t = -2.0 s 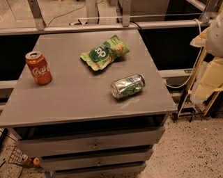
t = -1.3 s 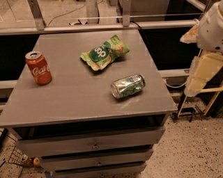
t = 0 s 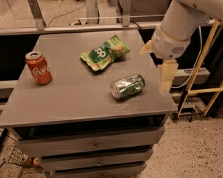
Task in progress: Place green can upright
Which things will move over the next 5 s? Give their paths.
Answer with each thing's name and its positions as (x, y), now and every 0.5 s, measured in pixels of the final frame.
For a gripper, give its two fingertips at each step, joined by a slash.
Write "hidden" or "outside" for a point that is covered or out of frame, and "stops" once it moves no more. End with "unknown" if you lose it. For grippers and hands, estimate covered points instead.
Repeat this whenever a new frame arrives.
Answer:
green can: (128, 86) (128, 86) (128, 86) (128, 86) (128, 86) (129, 86) (131, 81) (132, 76) (132, 75) (133, 70) (133, 67)
robot gripper: (140, 53)/(164, 93) (131, 62)/(156, 99) (124, 67)/(149, 102) (120, 70)/(145, 103) (122, 73)/(143, 102) (128, 77)/(139, 96) (130, 72)/(141, 90) (131, 67)/(143, 84) (130, 65)/(144, 83) (127, 60)/(144, 74) (126, 58)/(144, 69)

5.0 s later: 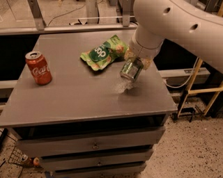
green can: (133, 67) (142, 60) (151, 52) (151, 51) (151, 50) (155, 53) (158, 59) (155, 62) (151, 61) (148, 61) (147, 64)
robot gripper: (126, 58)/(144, 69) (134, 50)/(153, 62) (143, 42)/(160, 52) (142, 42)/(159, 51) (141, 42)/(159, 50) (145, 46)/(160, 51) (146, 54)/(159, 51) (142, 60)/(154, 54) (139, 60)/(151, 53) (137, 60)/(149, 54) (136, 62)/(149, 56)

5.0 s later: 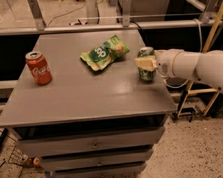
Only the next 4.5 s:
green can: (147, 64) (146, 61) (144, 57) (144, 59) (143, 62) (143, 63) stops
robot gripper: (136, 62)/(149, 56) (135, 59)/(148, 52) (134, 56)/(147, 49) (134, 58)/(148, 51) (134, 60)/(148, 53) (133, 61)/(148, 55) (133, 61)/(148, 55) (132, 62)/(149, 55) (126, 67)/(156, 51) (134, 62)/(169, 41)

